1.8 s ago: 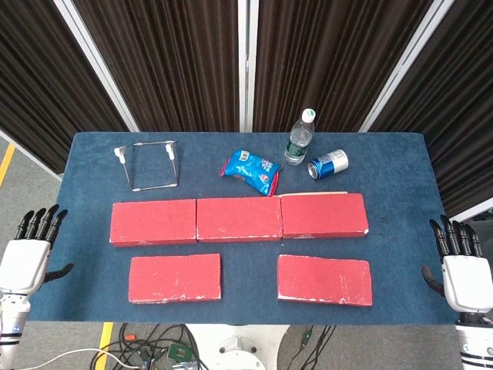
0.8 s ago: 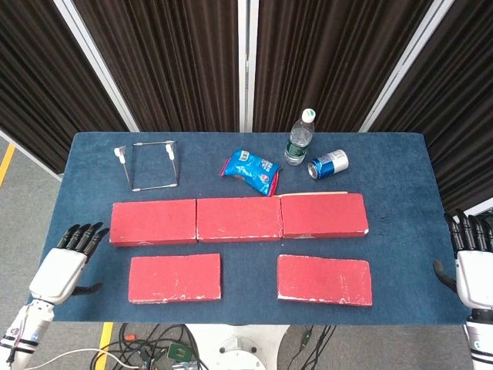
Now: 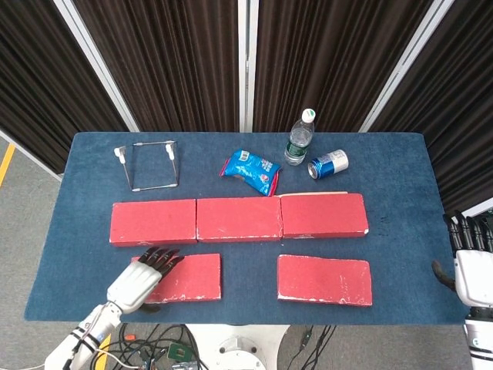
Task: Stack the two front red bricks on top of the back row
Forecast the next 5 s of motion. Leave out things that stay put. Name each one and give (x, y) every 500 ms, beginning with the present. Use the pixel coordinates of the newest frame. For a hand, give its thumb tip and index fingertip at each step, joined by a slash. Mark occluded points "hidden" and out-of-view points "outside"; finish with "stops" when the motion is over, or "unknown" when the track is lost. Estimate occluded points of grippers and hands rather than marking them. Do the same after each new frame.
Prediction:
red brick: (175, 278) (175, 278) (175, 278) (174, 277) (173, 277) (173, 271) (176, 246) (180, 216) (179, 208) (177, 213) (178, 216)
left robot hand: (159, 308)/(184, 257) (171, 306)/(197, 255) (180, 303)/(205, 253) (176, 302)/(198, 251) (174, 303)/(197, 251) (174, 299)/(194, 244) (176, 274)/(199, 218) (181, 241)/(205, 189) (182, 232)/(205, 182) (181, 235)/(202, 187) (182, 238)/(202, 190)

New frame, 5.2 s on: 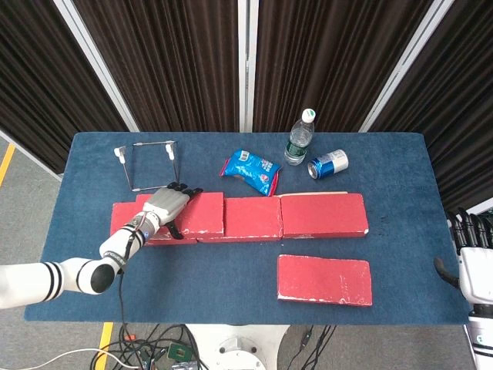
left robot hand: (183, 237)/(203, 190) (183, 238)/(203, 190) (184, 239)/(205, 191) (184, 239)/(205, 191) (193, 239)/(213, 192) (203, 241)/(224, 193) (206, 239)/(226, 191) (201, 238)/(221, 189) (187, 239)/(206, 185) (101, 247)/(102, 189) (76, 255)/(69, 197)
right robot hand: (436, 258)/(449, 214) (435, 259)/(448, 214) (437, 259)/(450, 214) (437, 259)/(451, 215) (439, 258)/(454, 214) (442, 257)/(459, 213) (444, 257)/(461, 213) (443, 258)/(458, 213) (438, 263)/(450, 217) (391, 295)/(377, 238) (357, 311)/(334, 257)

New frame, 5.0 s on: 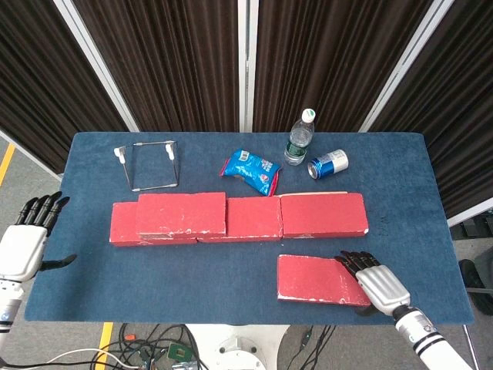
red brick: (324, 281) (324, 280) (324, 279) (323, 277) (322, 276) (324, 276) (328, 255) (320, 217) (298, 211) (278, 212) (275, 210)
left robot hand: (76, 255)/(69, 197) (65, 255)/(51, 197) (64, 255)/(48, 197) (65, 258)/(50, 199) (67, 259)/(51, 201) (67, 260)/(52, 201) (68, 260)/(52, 201) (71, 261)/(55, 202) (74, 259)/(61, 200) (73, 261)/(62, 203) (74, 262)/(62, 204)
right robot hand: (357, 311)/(334, 257) (342, 307)/(322, 252) (331, 304)/(311, 251) (332, 303)/(312, 251) (332, 302)/(313, 250) (333, 301)/(314, 247) (338, 283)/(318, 226) (330, 243)/(305, 190) (307, 233)/(287, 183) (289, 234)/(268, 186) (285, 231)/(264, 183)

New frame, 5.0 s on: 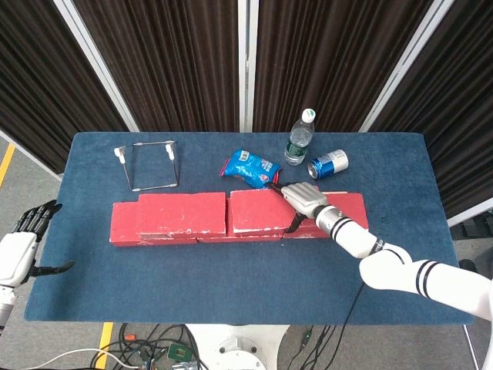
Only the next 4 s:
left robot hand: (74, 262)/(62, 204) (72, 264)/(59, 205) (72, 265)/(59, 207) (72, 266)/(58, 207) (71, 266)/(58, 208) (70, 267)/(57, 208) (69, 267)/(56, 208) (66, 266)/(51, 207) (61, 265)/(44, 207)
right robot hand: (285, 231)/(264, 183) (280, 230)/(262, 183) (278, 232)/(260, 186) (277, 233)/(259, 186) (276, 234)/(259, 187) (274, 235)/(258, 188) (276, 236)/(258, 187) (298, 238)/(277, 185) (355, 227)/(342, 169)

